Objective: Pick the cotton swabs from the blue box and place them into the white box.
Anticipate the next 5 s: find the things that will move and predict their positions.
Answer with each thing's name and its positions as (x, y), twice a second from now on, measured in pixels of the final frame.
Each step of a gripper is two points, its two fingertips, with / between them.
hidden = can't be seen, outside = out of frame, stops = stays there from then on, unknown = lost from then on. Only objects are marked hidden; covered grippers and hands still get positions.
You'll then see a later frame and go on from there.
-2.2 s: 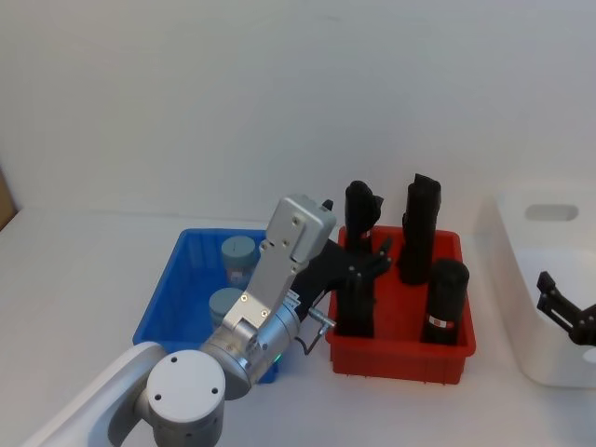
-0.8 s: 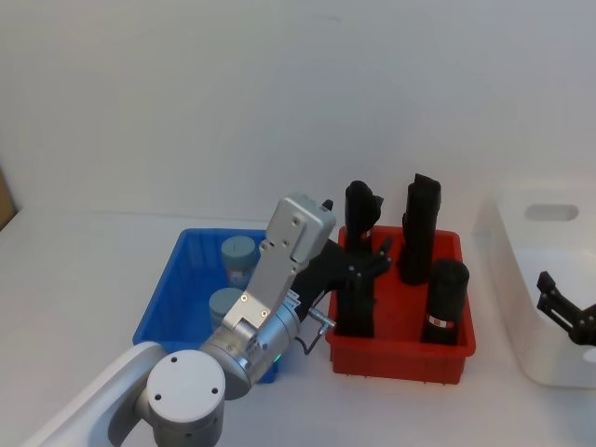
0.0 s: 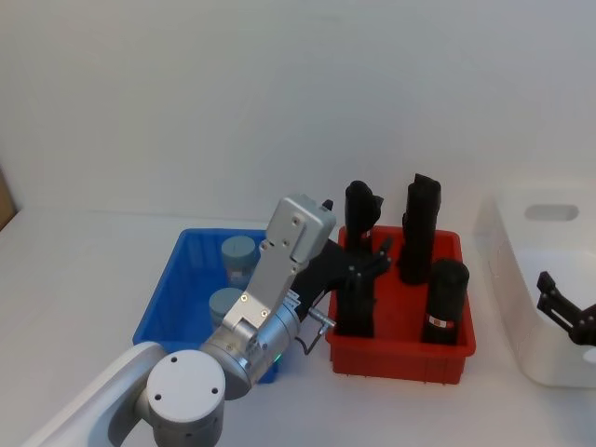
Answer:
black garbage bag roll: (445, 303) (445, 303) (445, 303) (445, 303) (445, 303) (445, 303) (445, 303) (445, 303) (443, 303) (448, 279) (470, 217)
right gripper: (544, 275)/(594, 256) (544, 275)/(594, 256) (530, 273)/(592, 255) (503, 279)/(569, 257) (459, 296)/(519, 264) (433, 314)/(489, 274) (419, 304)/(474, 277) (409, 300)/(463, 278) (413, 294)/(456, 280) (426, 264)/(464, 253) (451, 193)/(493, 185)

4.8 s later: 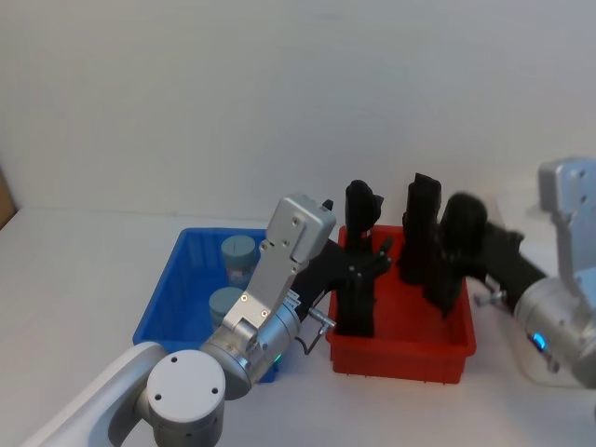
black garbage bag roll: (454, 253) (506, 158) (558, 120) (578, 136) (588, 147) (579, 182) (564, 229) stops
left gripper: (330, 202)/(389, 239) (330, 202)/(389, 239) (320, 201)/(380, 237) (282, 198)/(346, 230) (219, 212)/(285, 239) (193, 238)/(256, 260) (193, 263)/(253, 283) (212, 264)/(268, 289) (211, 272)/(263, 298) (200, 280)/(250, 304) (196, 285)/(245, 307)
right gripper: (436, 233)/(475, 223) (488, 128)/(533, 125) (543, 88)/(584, 88) (564, 106)/(593, 106) (574, 116)/(594, 116) (570, 120)/(594, 116) (563, 122)/(594, 112) stops

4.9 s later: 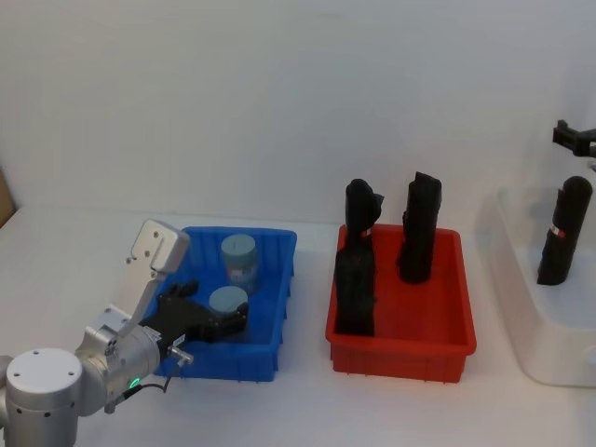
cotton swab jar with blue lid: (230, 316) (229, 314) (227, 313) (225, 311) (225, 307) (225, 287) (228, 222) (251, 119) (298, 29) (325, 16) (344, 40)
left gripper: (196, 284)/(245, 306) (197, 287)/(246, 308) (199, 288)/(244, 309) (203, 290)/(240, 307) (205, 286)/(239, 302) (205, 265)/(241, 281) (207, 197)/(247, 216) (228, 95)/(272, 117) (274, 15)/(321, 23) (301, 0)/(351, 9) (322, 11)/(370, 39)
right gripper: (561, 123)/(594, 112) (561, 123)/(594, 112) (561, 123)/(594, 112) (561, 123)/(594, 112) (561, 123)/(594, 112) (561, 123)/(594, 112) (548, 119)/(594, 107) (516, 123)/(570, 109) (482, 144)/(532, 121) (448, 172)/(492, 136) (416, 194)/(458, 143)

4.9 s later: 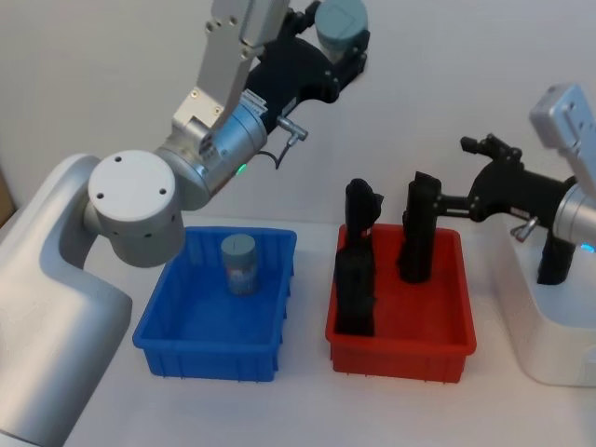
cotton swab jar with blue lid: (340, 36) (360, 57) (364, 95) (365, 101) (366, 102) (365, 114) (372, 123) (378, 127) (379, 128) (386, 133) (409, 141)
left gripper: (318, 7)/(366, 34) (339, 29)/(386, 56) (342, 67)/(387, 93) (343, 74)/(389, 100) (344, 75)/(390, 102) (345, 87)/(390, 112) (352, 96)/(396, 122) (357, 100)/(401, 127) (359, 101)/(402, 128) (355, 99)/(406, 131) (350, 97)/(412, 133)
right gripper: (420, 193)/(464, 142) (399, 197)/(434, 144) (383, 187)/(420, 138) (368, 188)/(407, 136) (365, 188)/(404, 136) (361, 187)/(401, 133) (354, 183)/(395, 130) (356, 173)/(391, 130) (361, 166)/(389, 132) (369, 166)/(397, 133) (393, 165)/(423, 132)

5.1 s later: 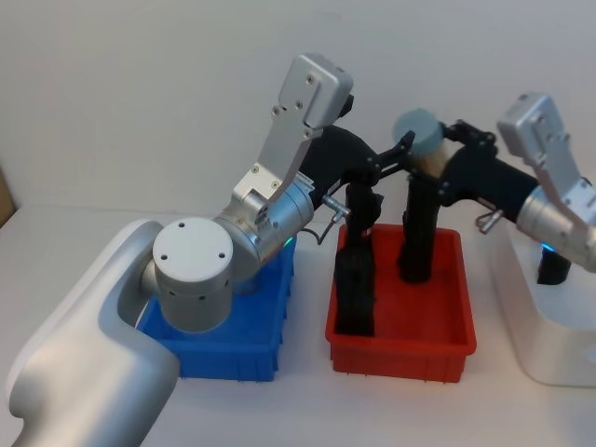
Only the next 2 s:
cotton swab jar with blue lid: (422, 143) (505, 140) (572, 217) (587, 293) (588, 295)
right gripper: (407, 164)/(438, 130) (484, 156)/(524, 130) (530, 151)/(575, 130) outside outside

